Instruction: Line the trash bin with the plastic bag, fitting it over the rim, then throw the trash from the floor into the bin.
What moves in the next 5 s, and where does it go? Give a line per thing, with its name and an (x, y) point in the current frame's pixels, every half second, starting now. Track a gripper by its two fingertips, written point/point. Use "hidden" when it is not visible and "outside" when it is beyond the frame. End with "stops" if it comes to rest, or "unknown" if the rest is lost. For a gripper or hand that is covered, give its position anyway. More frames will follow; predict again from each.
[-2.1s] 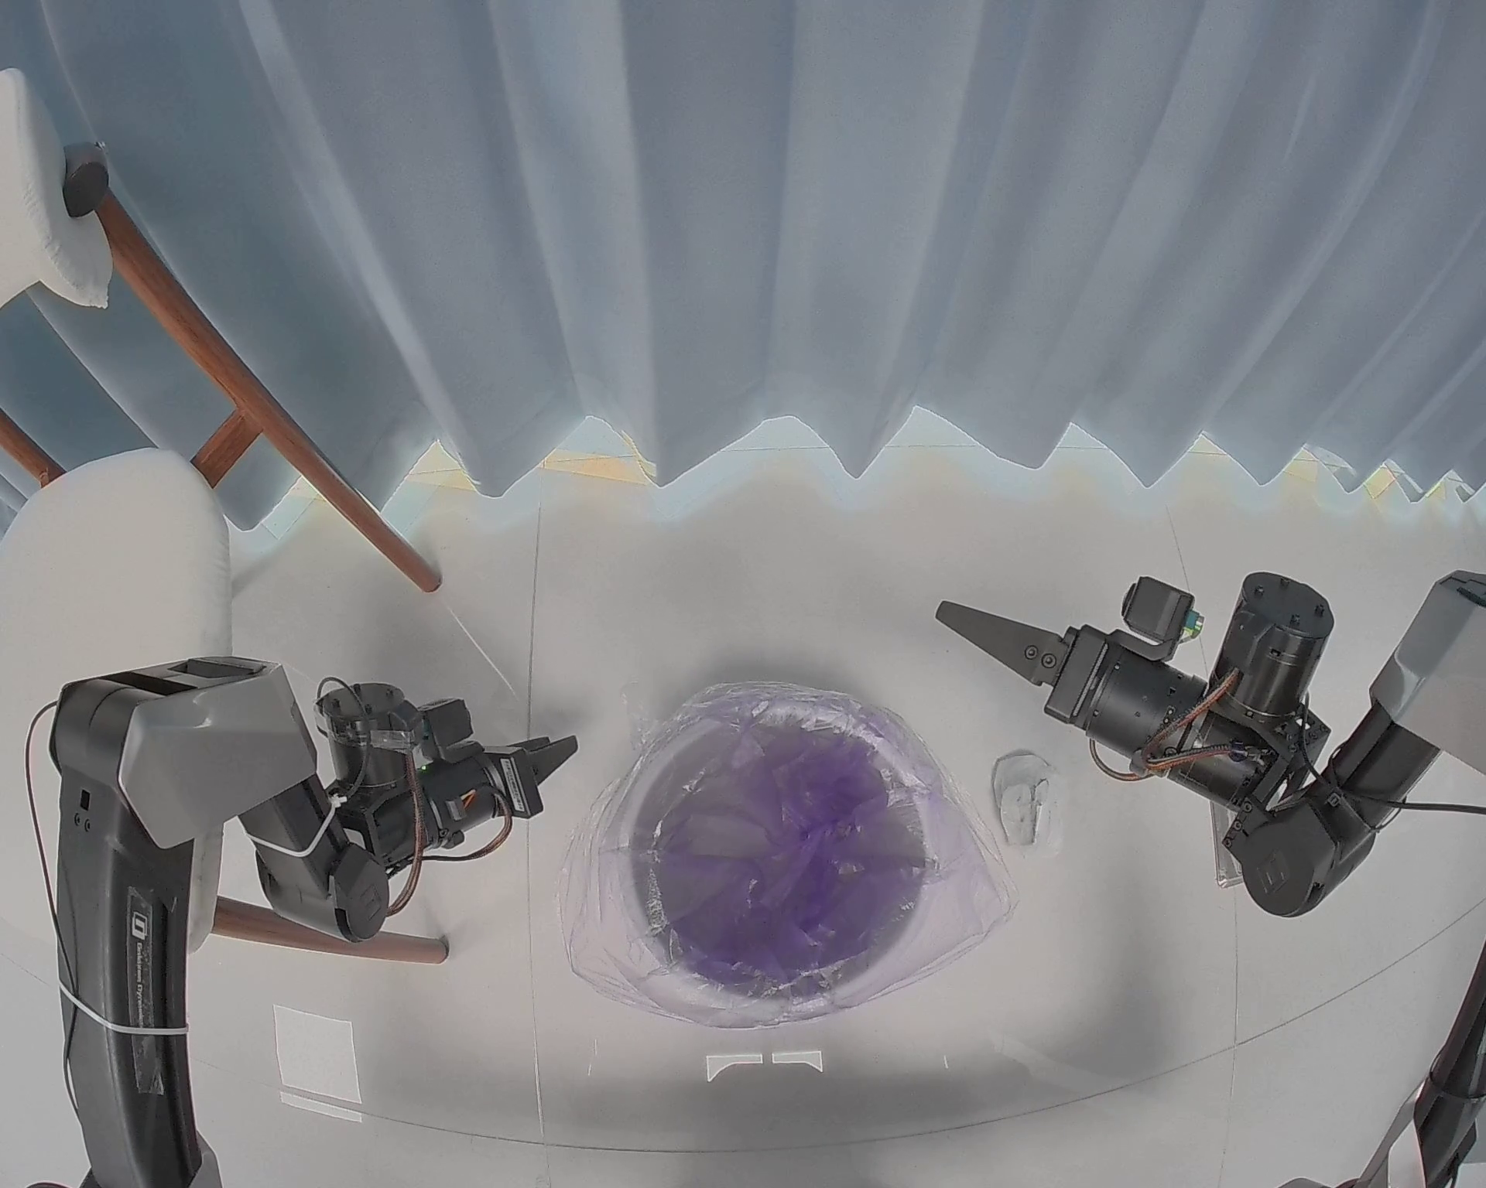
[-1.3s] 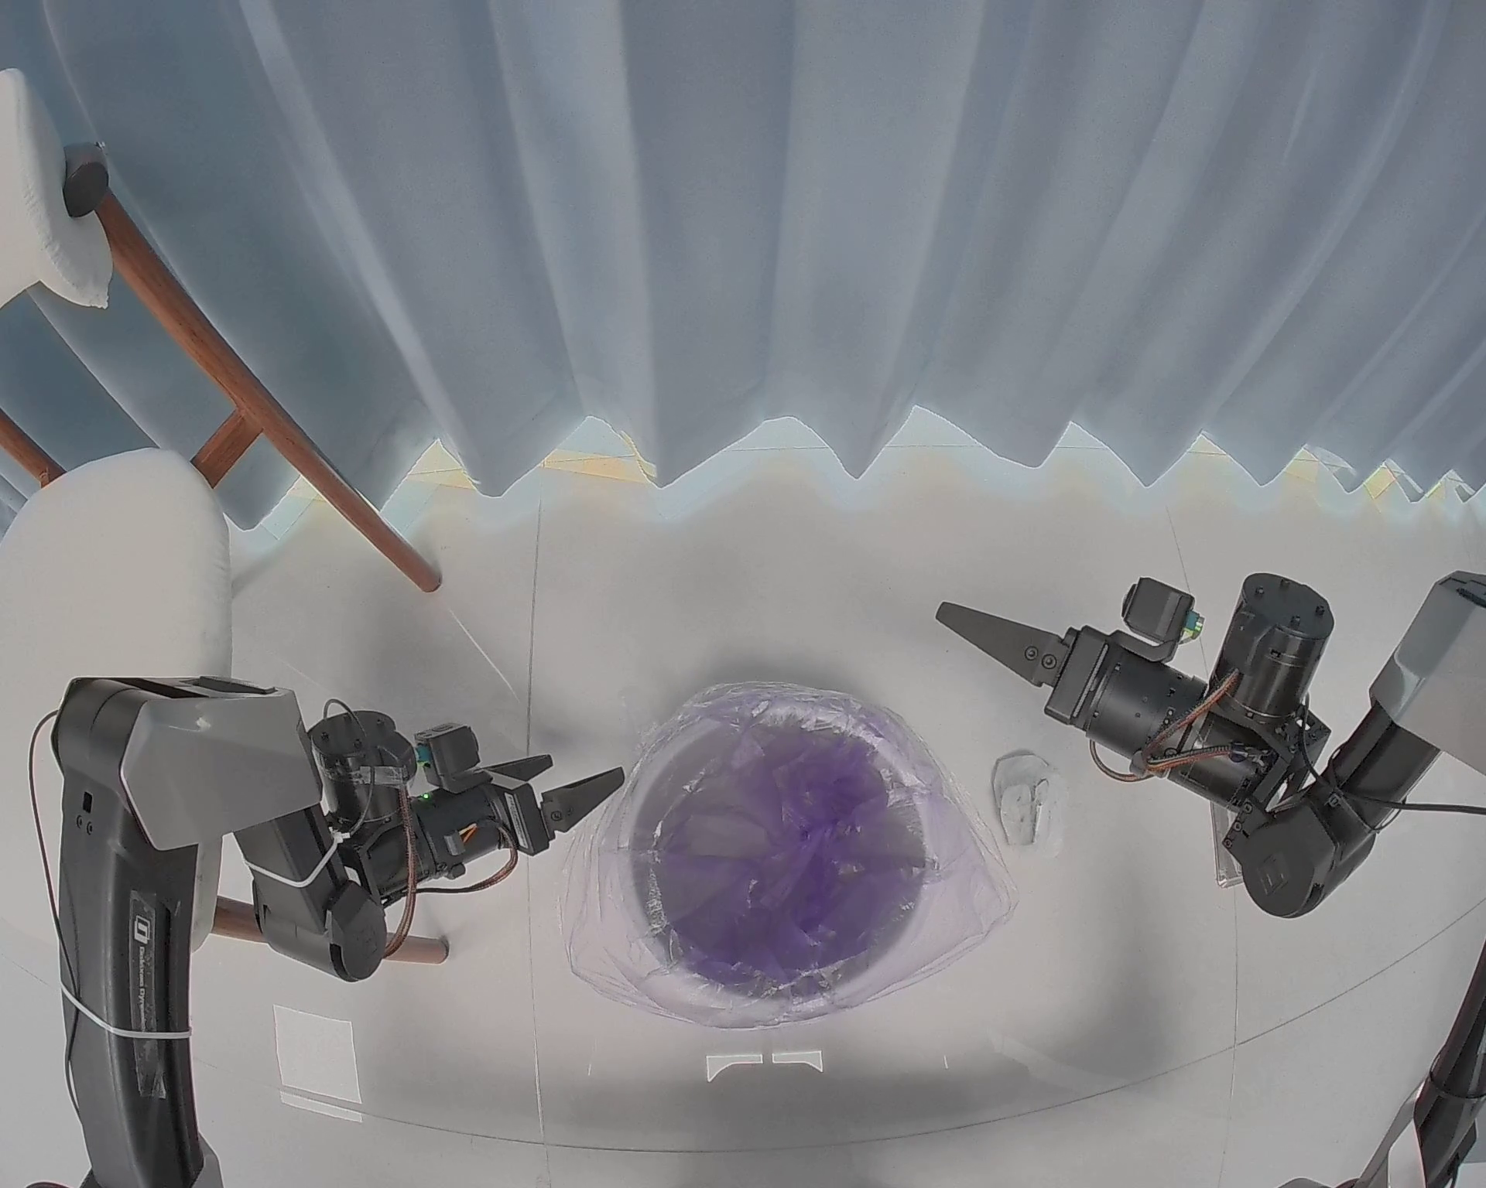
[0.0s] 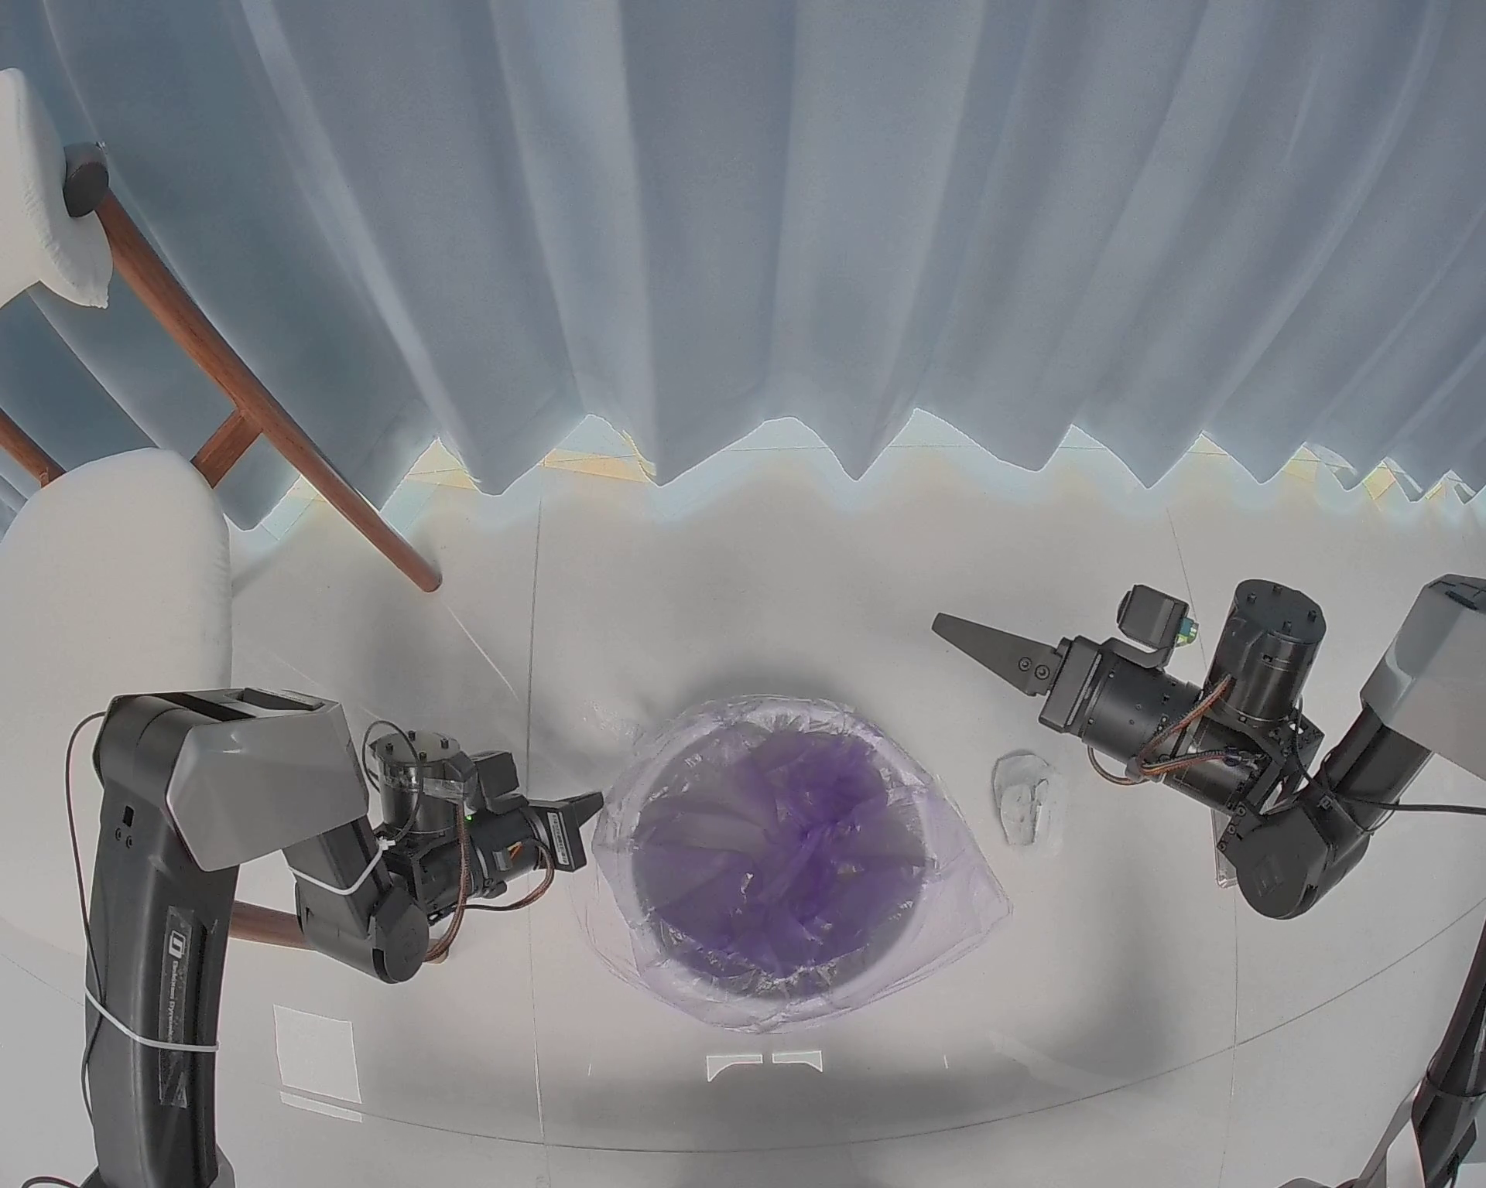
purple plastic bag: (789, 863) (789, 862) (789, 861) (789, 861) (791, 843) (789, 776) (787, 733) stops
round gray trash bin: (778, 854) (778, 854) (778, 854) (778, 854) (778, 834) (778, 762) (778, 713) stops
crumpled white tissue: (1029, 803) (1029, 803) (1029, 803) (1029, 803) (1029, 789) (1026, 739) (1023, 705) stops
robot's left gripper: (596, 797)/(600, 798) (595, 799)/(599, 799) (566, 774)/(633, 778) (496, 665)/(597, 662) (472, 460)/(580, 440) (458, 359)/(557, 322) (502, 329)/(603, 287) (555, 368)/(665, 344) (561, 389)/(677, 379) (570, 412)/(691, 415) (571, 423)/(692, 427)
robot's right gripper: (943, 631)/(989, 646) (940, 637)/(987, 652) (939, 639)/(986, 654) (940, 640)/(987, 655) (939, 743)/(999, 777) (915, 856)/(994, 858) (880, 864)/(955, 836) (873, 881)/(946, 858) (871, 862)/(925, 850) (887, 860)/(890, 859) (889, 891)/(893, 891)

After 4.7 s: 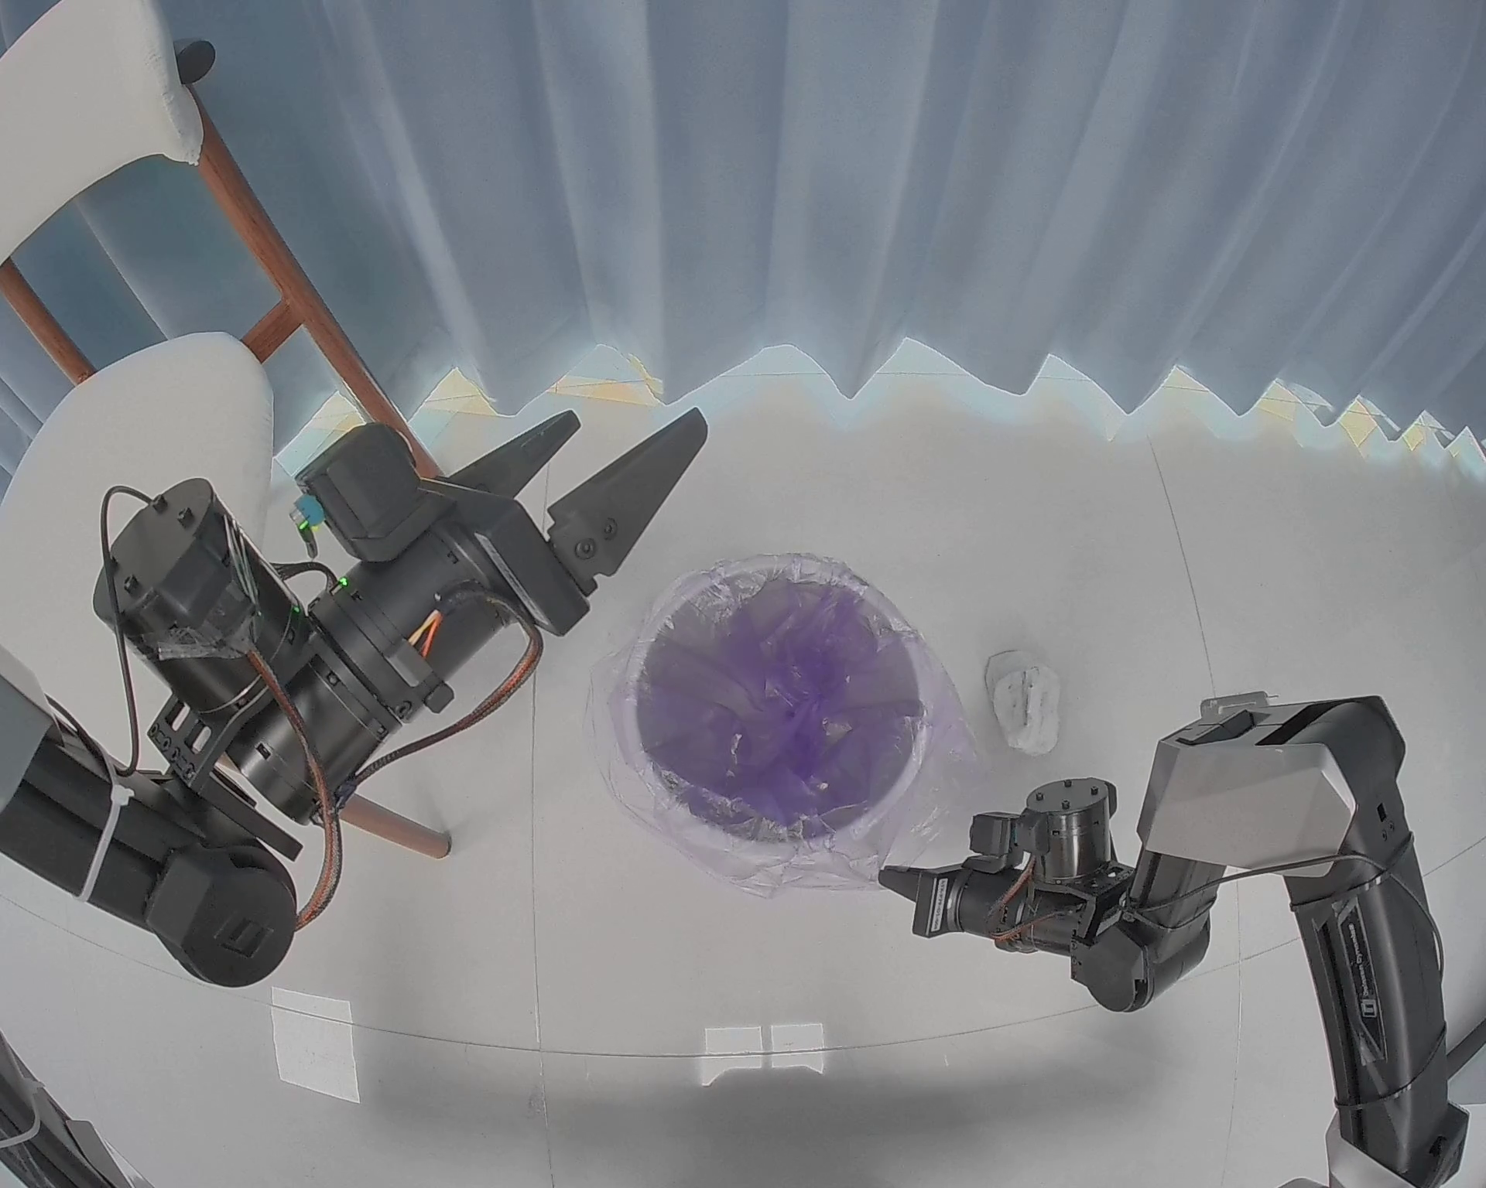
purple plastic bag: (783, 724) (782, 723) (781, 722) (784, 719) (784, 717) (759, 743) (771, 744) (785, 739) stops
round gray trash bin: (778, 708) (778, 708) (778, 708) (778, 708) (778, 708) (736, 738) (753, 734) (776, 725) (789, 719) stops
robot's left gripper: (571, 418)/(692, 421) (571, 425)/(692, 430) (585, 437)/(707, 445) (615, 548)/(742, 581) (670, 700)/(781, 724) (643, 784)/(742, 807) (665, 731)/(766, 758) (648, 706)/(769, 733) (519, 795)/(643, 824) (550, 797)/(665, 834) (570, 814)/(677, 849)
robot's right gripper: (887, 879)/(890, 879) (891, 867)/(895, 867) (858, 850)/(922, 856) (861, 843)/(939, 860) (896, 746)/(955, 779) (1035, 549)/(1060, 621) (1050, 533)/(1073, 606) (1050, 533)/(1073, 606) (1047, 536)/(1071, 609) (1042, 543)/(1067, 615) (1037, 550)/(1063, 620)

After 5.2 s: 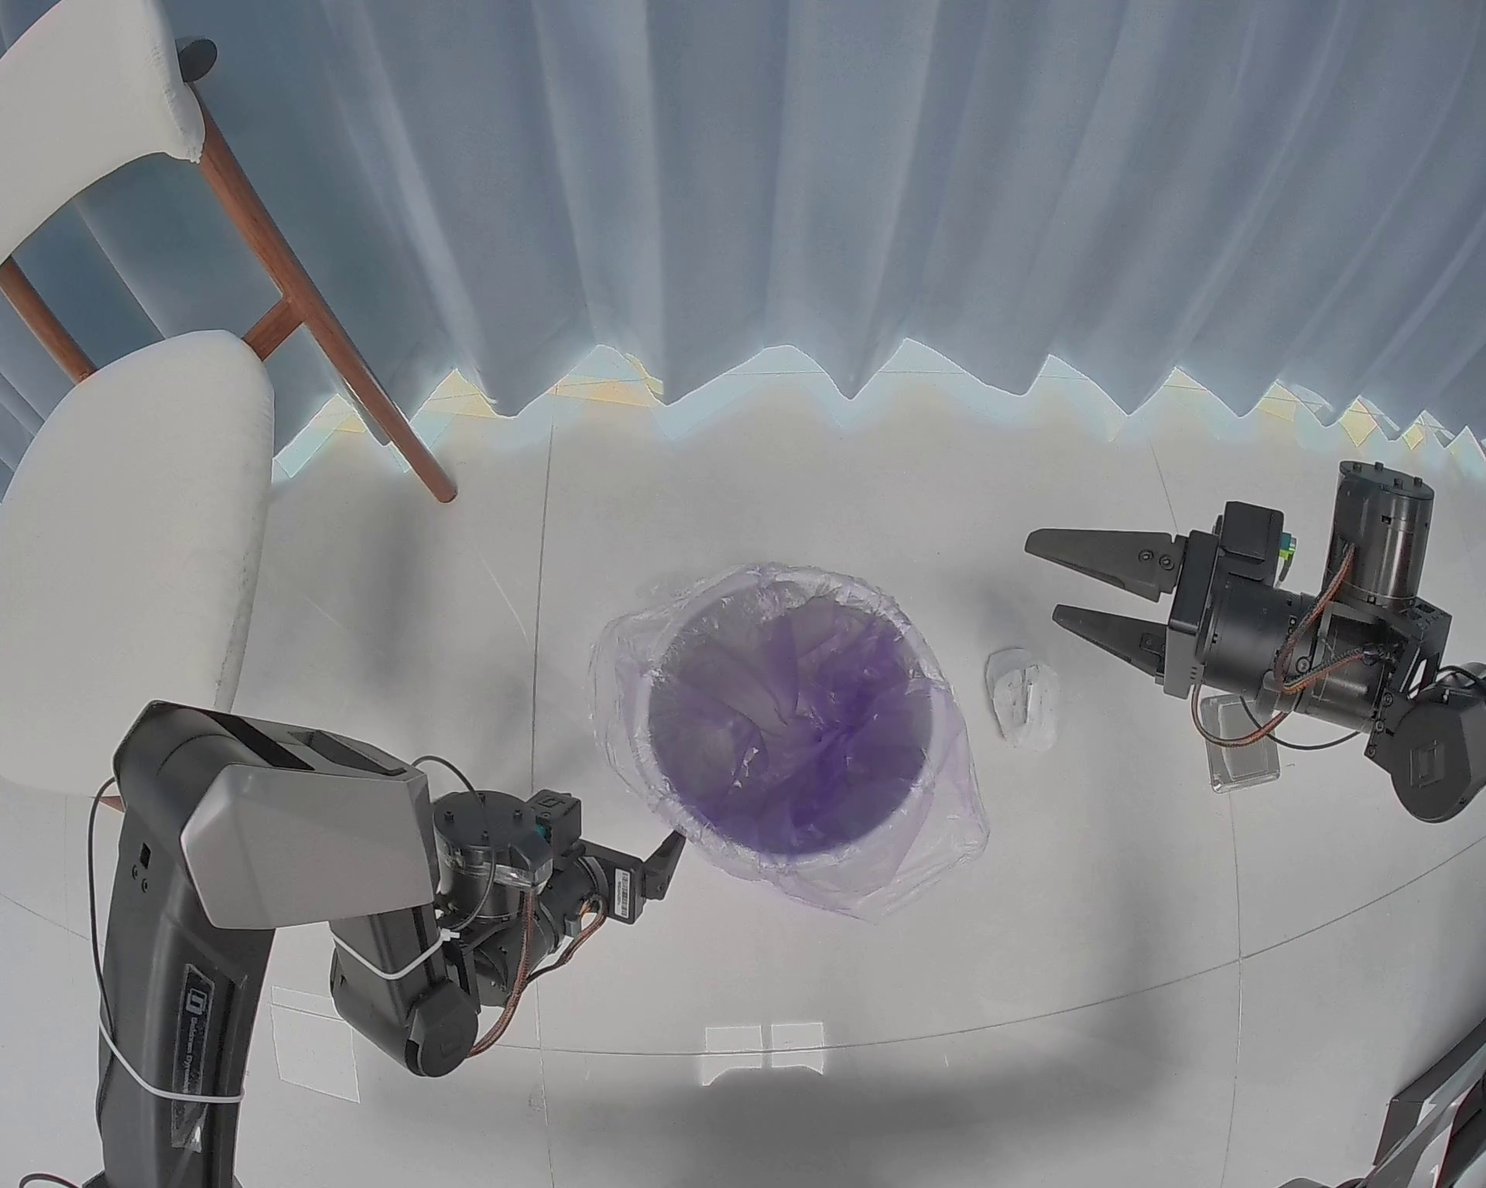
purple plastic bag: (794, 735) (794, 729) (796, 732) (798, 735) (799, 735) (799, 735) (797, 735) (771, 736) (699, 742) (711, 754) (722, 766)
round gray trash bin: (789, 719) (794, 712) (794, 712) (794, 712) (794, 712) (794, 712) (792, 712) (762, 713) (680, 717) (693, 731) (706, 745)
crumpled white tissue: (1022, 701) (1022, 701) (1022, 701) (1022, 701) (1022, 701) (1022, 701) (1020, 700) (998, 699) (945, 705) (955, 714) (966, 724)
robot's left gripper: (571, 800)/(677, 832) (571, 771)/(675, 794) (571, 776)/(672, 789) (552, 793)/(653, 807) (485, 694)/(605, 715) (455, 505)/(593, 510) (356, 380)/(486, 352) (276, 375)/(364, 332) (239, 308)/(320, 246) (244, 368)/(328, 317) (249, 361)/(333, 310)
robot's right gripper: (1036, 553)/(1062, 623) (1032, 560)/(1059, 630) (1028, 565)/(1056, 634) (1024, 571)/(1053, 639) (1016, 548)/(1043, 631) (1015, 508)/(1039, 596) (1059, 605)/(1108, 657) (1053, 632)/(1121, 655) (1011, 672)/(1081, 683) (942, 698)/(1015, 703) (936, 698)/(1009, 702)

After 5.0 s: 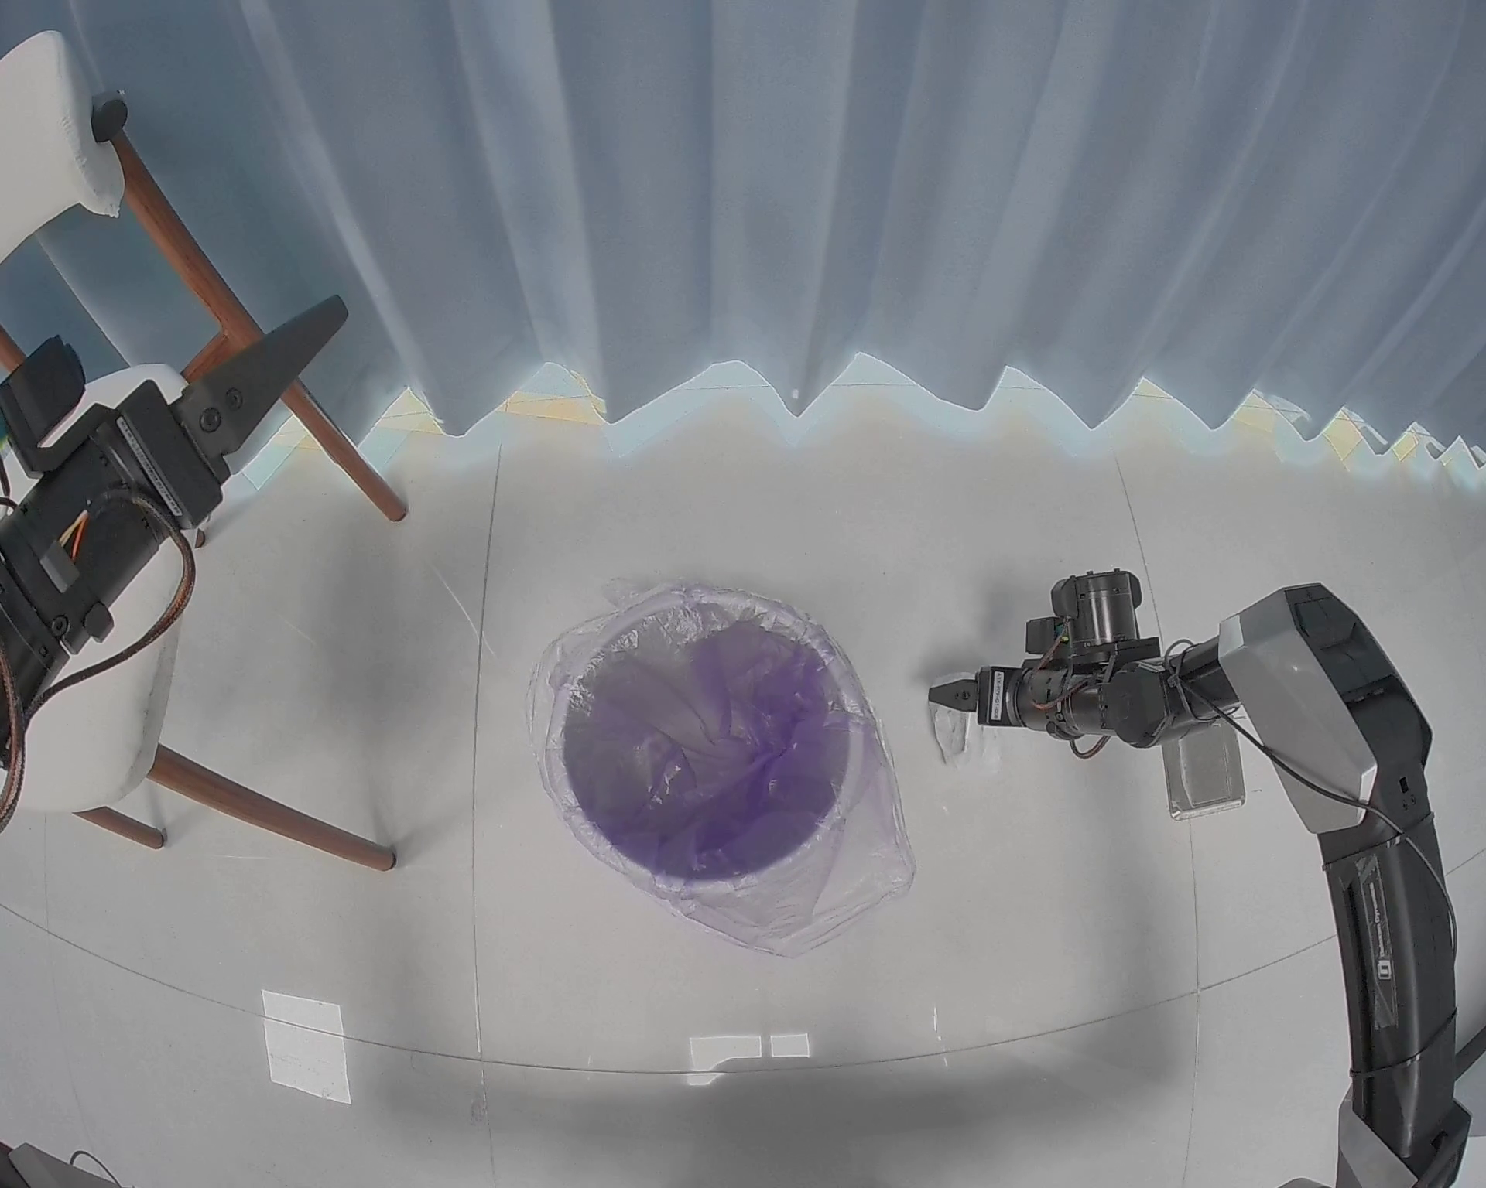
purple plastic bag: (722, 766) (722, 766) (722, 766) (722, 766) (737, 768) (759, 770) stops
round gray trash bin: (706, 745) (706, 745) (706, 745) (706, 745) (724, 747) (752, 750) stops
crumpled white tissue: (966, 724) (971, 716) (1017, 701) (964, 698) (893, 693) (829, 691) (785, 707) (752, 747) (731, 759) stops
robot's left gripper: (249, 361)/(333, 310) (250, 364)/(334, 313) (249, 362)/(334, 311) (261, 420)/(349, 376) (248, 433)/(326, 393) (249, 441)/(329, 413) (267, 468)/(352, 455) (278, 479)/(364, 470) (277, 475)/(363, 465) (212, 450)/(300, 454) (27, 554)/(95, 557)
robot's right gripper: (936, 698)/(1009, 702) (979, 702)/(985, 702) (1035, 677)/(1041, 678) (994, 678)/(1001, 679) (918, 656)/(925, 657) (854, 689)/(862, 690) (805, 692)/(812, 692) (763, 702)/(830, 705) (780, 650)/(869, 666) (1050, 589)/(1135, 615) (1376, 683)/(1426, 689)

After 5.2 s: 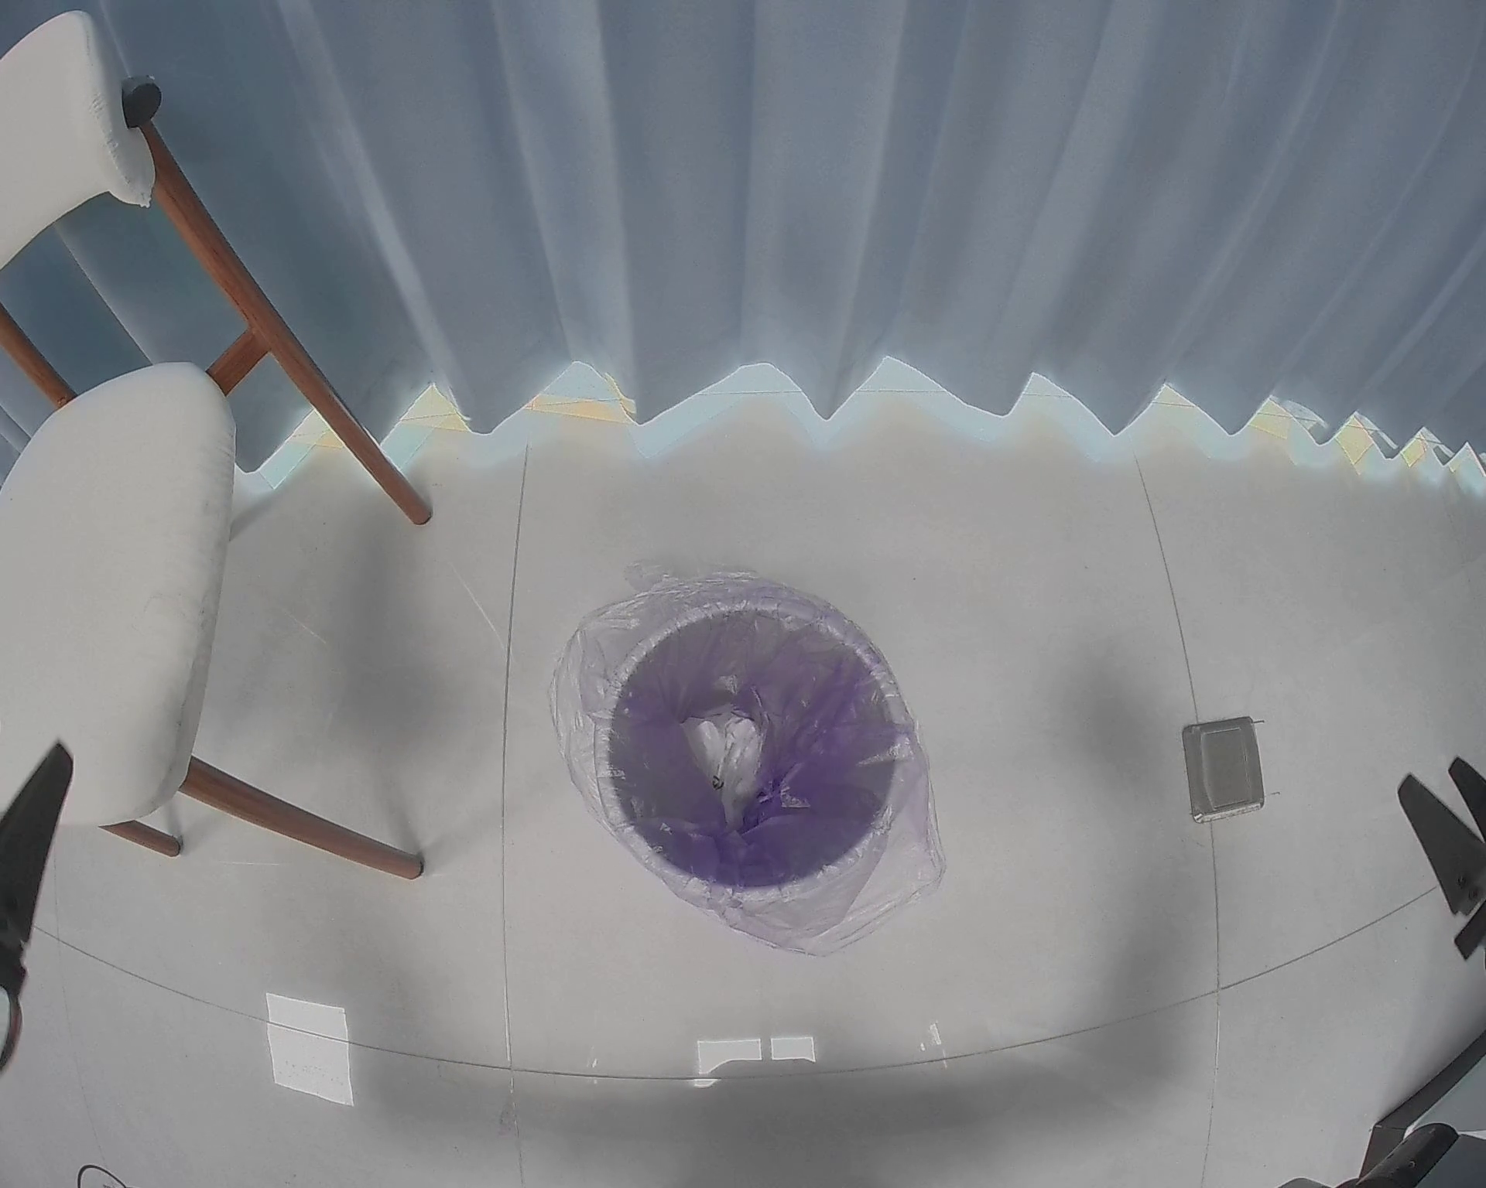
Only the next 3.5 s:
robot's left gripper: outside/(60, 750) (83, 986)/(191, 1053) (104, 997)/(221, 1086) (53, 983)/(160, 1037) (52, 982)/(160, 1041) (33, 983)/(129, 1017) (70, 997)/(176, 1054) (72, 999)/(178, 1056)
robot's right gripper: (1408, 787)/(1454, 774) (1378, 999)/(1443, 940) (1392, 992)/(1465, 933) (1404, 978)/(1480, 931) (1368, 1021)/(1448, 945) (1394, 988)/(1475, 942) stops

